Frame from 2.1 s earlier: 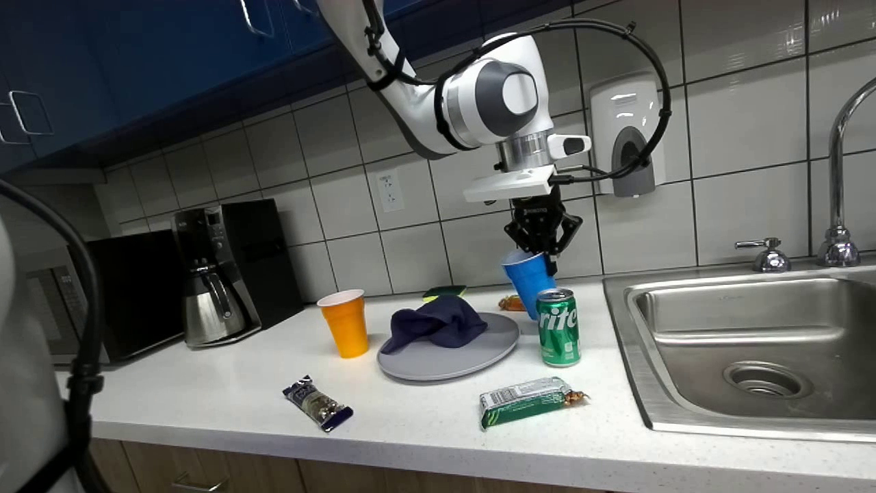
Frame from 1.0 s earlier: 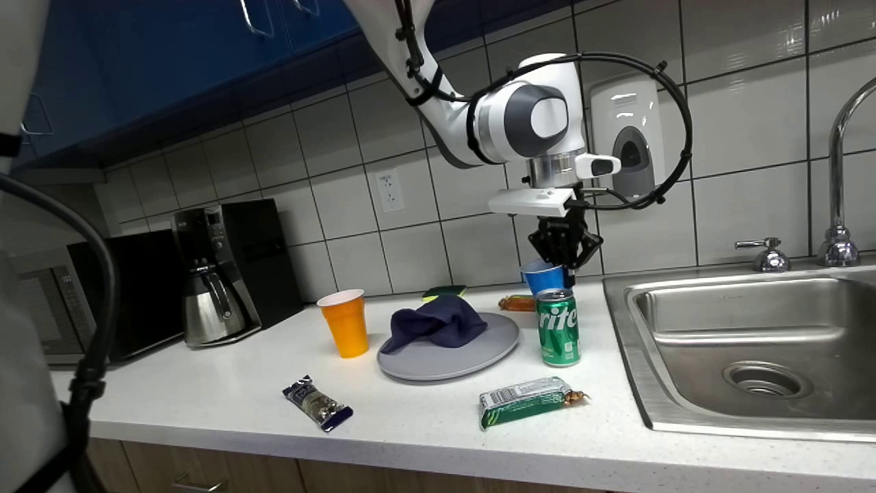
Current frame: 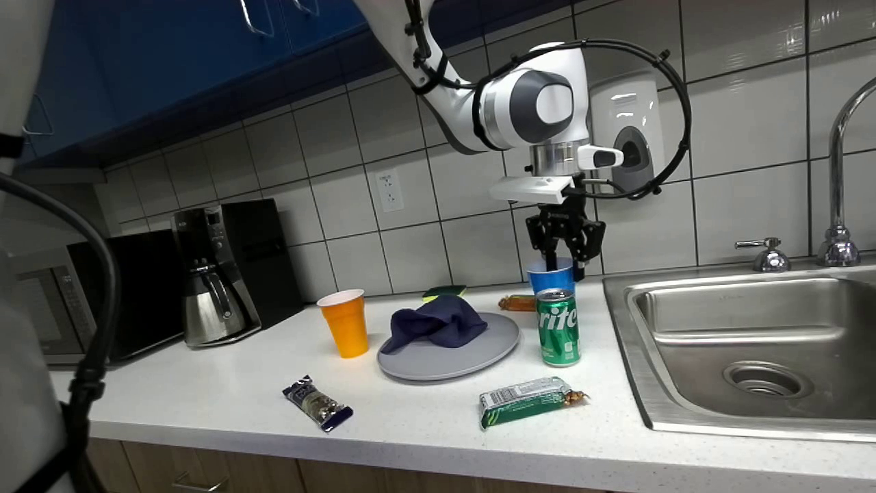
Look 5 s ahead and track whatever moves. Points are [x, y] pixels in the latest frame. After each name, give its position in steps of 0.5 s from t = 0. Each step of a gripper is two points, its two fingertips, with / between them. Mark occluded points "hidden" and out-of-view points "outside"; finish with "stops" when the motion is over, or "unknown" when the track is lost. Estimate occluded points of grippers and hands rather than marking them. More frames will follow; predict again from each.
gripper: [580, 281]/[554, 275] [589, 270]/[545, 262] [575, 264]/[531, 259] [553, 262]/[511, 258] [523, 270]/[483, 266] [491, 281]/[453, 276] [487, 286]/[449, 281] [475, 292]/[438, 286] [463, 306]/[426, 299] [458, 319]/[421, 312] [456, 321]/[424, 315]

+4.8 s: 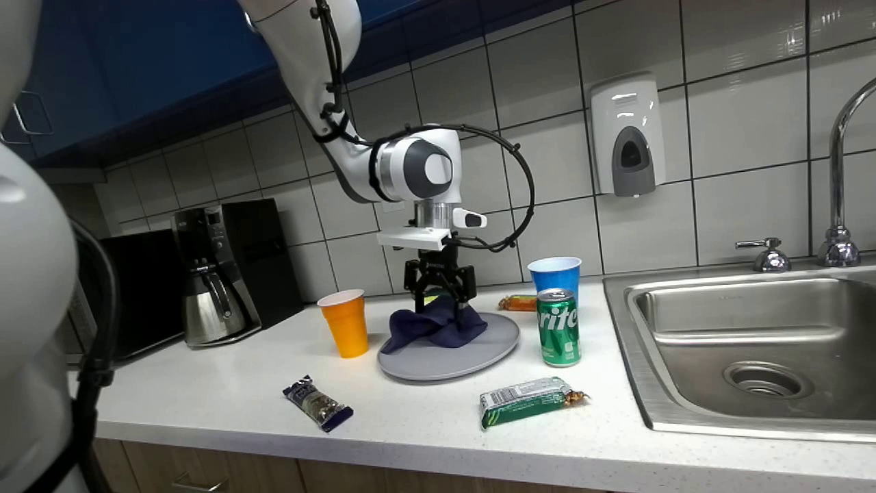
navy blue cloth: [435, 325] [436, 326] [439, 315] [443, 300] [445, 288] [444, 281] [438, 283] [430, 290] [422, 299] [418, 305] [417, 307]
gripper: [458, 321]/[421, 313] [451, 323]/[432, 320] [444, 323]/[440, 322] [445, 296]/[441, 295] [444, 274]/[439, 274] [442, 272]/[438, 272] [436, 271]/[432, 271] [429, 278]/[425, 278] [422, 291]/[418, 291] [422, 296]/[418, 295] [430, 296]/[408, 293]

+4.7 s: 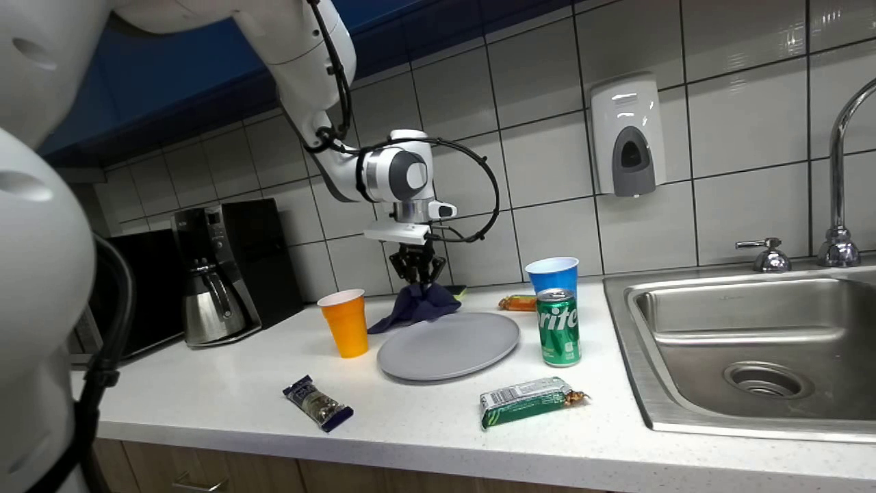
gripper: [424, 298]/[415, 296] [434, 294]/[406, 290] [457, 287]/[423, 284] [485, 284]/[450, 284] [486, 283]/[452, 284] [490, 288]/[459, 287] [491, 293]/[471, 287] [497, 297]/[489, 288] [503, 296]/[502, 286] [517, 293]/[517, 283] [527, 297]/[529, 286]

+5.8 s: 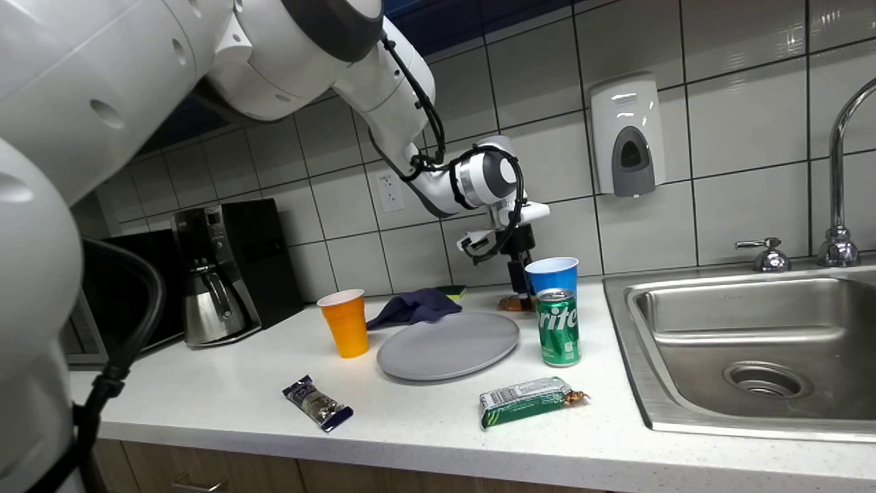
orange snack bar: [524, 303] [523, 305] [521, 304] [509, 293] [486, 286] [473, 296] [460, 306] [452, 315] [452, 320] stops
gripper: [530, 310]/[532, 299] [531, 310]/[532, 305] [529, 307]/[530, 302] [514, 296]/[515, 291] [492, 289]/[492, 285] [478, 301]/[478, 297] [466, 307]/[465, 304] [457, 315]/[457, 312] [457, 312]/[456, 308] [451, 298]/[447, 295] [433, 291]/[428, 290]

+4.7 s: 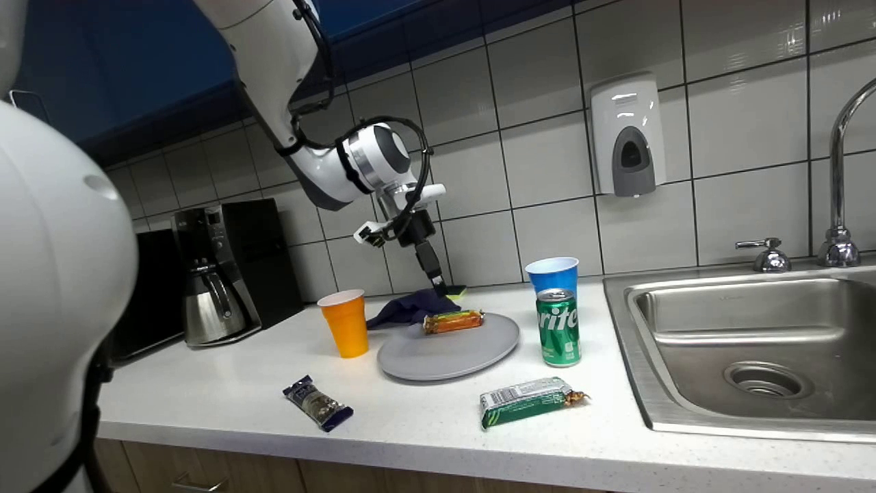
gripper: [446, 295]/[441, 293] [426, 291]/[421, 289] [416, 288]/[412, 286] [427, 294]/[425, 291] [437, 306]/[436, 302] [436, 306]/[435, 303] [440, 306]/[439, 302] [454, 306]/[452, 302] [470, 320]/[463, 313] [494, 332]/[479, 321] [502, 349]/[484, 334]

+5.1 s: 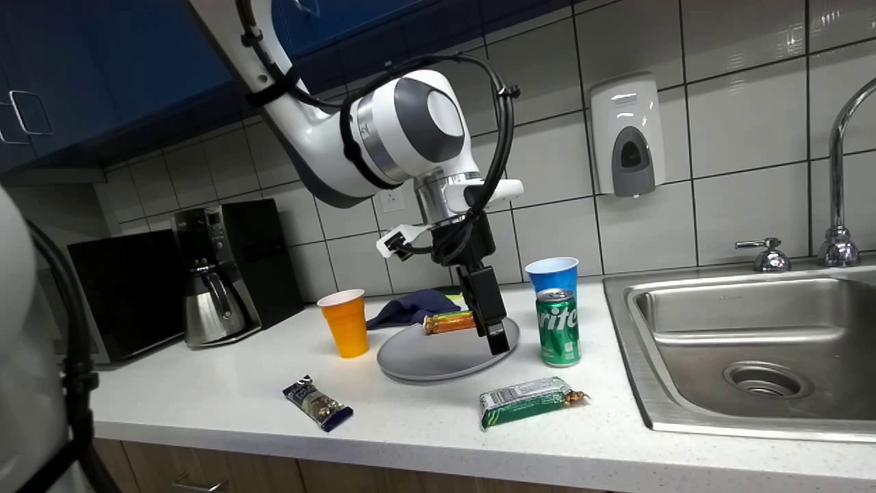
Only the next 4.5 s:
green snack bar: [530, 401] [530, 401] [530, 401] [530, 401] [530, 401] [530, 401] [529, 399] [525, 394] [512, 377] [497, 354]
gripper: [503, 352]/[485, 336] [515, 371]/[497, 352] [525, 390]/[506, 368] [531, 403]/[511, 380] [534, 408]/[515, 384] [537, 413]/[518, 390] [536, 406]/[527, 395] [532, 405]/[523, 394] [518, 383]/[510, 373] [504, 360]/[495, 351]

